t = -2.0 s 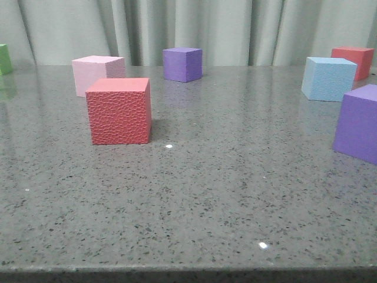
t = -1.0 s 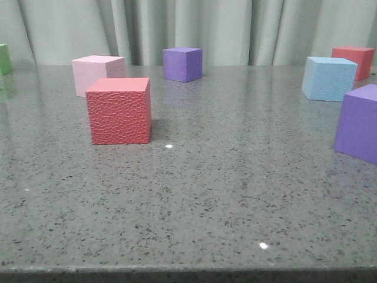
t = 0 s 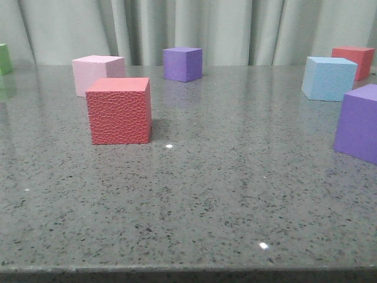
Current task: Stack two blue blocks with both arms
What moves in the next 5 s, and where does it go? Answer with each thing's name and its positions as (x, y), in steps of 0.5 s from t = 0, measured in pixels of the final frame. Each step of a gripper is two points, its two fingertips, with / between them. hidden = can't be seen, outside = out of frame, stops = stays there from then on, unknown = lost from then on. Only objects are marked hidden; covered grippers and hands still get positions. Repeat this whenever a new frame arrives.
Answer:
textured light blue block: (329, 78) (329, 78) (329, 78) (329, 78) (329, 78) (329, 78) (329, 78) (329, 78) (317, 70) (273, 66) (210, 64)
robot's right gripper: outside outside outside outside outside (322, 13)/(362, 21) (313, 48)/(352, 55) (311, 66)/(344, 72) (307, 65)/(339, 72) (217, 8)/(247, 19) (167, 32)/(198, 45)

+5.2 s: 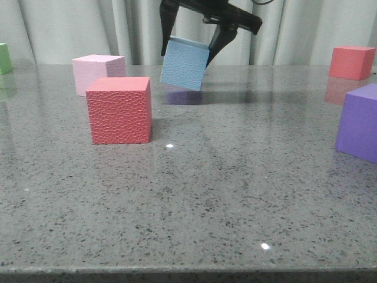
textured light blue block: (185, 64) (180, 72) (174, 80) stops
robot's right gripper: (165, 46)/(196, 58) (164, 62)/(193, 74) (154, 57)/(189, 74) (159, 12)/(197, 30) outside outside outside outside outside outside outside

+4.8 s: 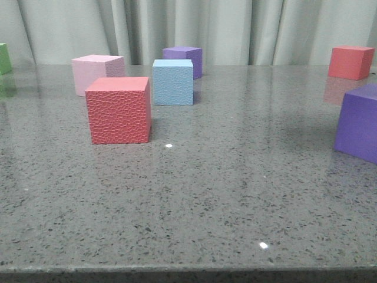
smooth light blue block: hidden (73, 1) (110, 4) (149, 19) (161, 25) (164, 31) (168, 31) (172, 40) (177, 43) stops
robot's left gripper: outside outside outside outside (147, 4)/outside (150, 12)/(180, 1) (153, 11)/outside (147, 14)/outside outside outside outside

